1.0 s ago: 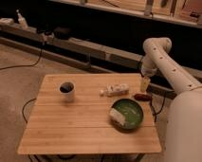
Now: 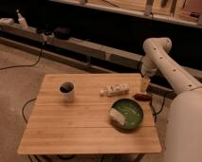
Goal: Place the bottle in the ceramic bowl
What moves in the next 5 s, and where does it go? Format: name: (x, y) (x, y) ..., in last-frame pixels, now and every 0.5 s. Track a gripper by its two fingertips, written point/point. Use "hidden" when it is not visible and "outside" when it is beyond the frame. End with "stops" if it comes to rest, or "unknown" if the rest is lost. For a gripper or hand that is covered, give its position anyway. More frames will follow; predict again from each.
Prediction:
robot's right gripper: (146, 80)/(145, 94) (146, 80)/(145, 94) (146, 80)/(145, 94) (140, 78)/(141, 93) (137, 77)/(141, 92) (137, 76)/(141, 92) (137, 76)/(141, 92) (136, 76)/(140, 92) (136, 76)/(140, 92) (135, 75)/(138, 91) (137, 75)/(133, 89)

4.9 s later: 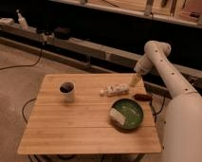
small plastic bottle with white cap: (116, 90) (116, 90) (116, 90) (116, 90) (116, 90) (116, 90) (116, 90) (116, 89) (117, 86) (124, 89) (130, 95)
robot's right gripper: (137, 75)/(133, 89) (135, 81)/(127, 91) (128, 83)/(123, 95) (124, 83)/(123, 96) (122, 83)/(121, 96) (121, 84)/(120, 97) (119, 85)/(118, 98) (117, 90)/(117, 95) (119, 89)/(119, 90) (123, 89)/(123, 91) (129, 97)/(131, 102)

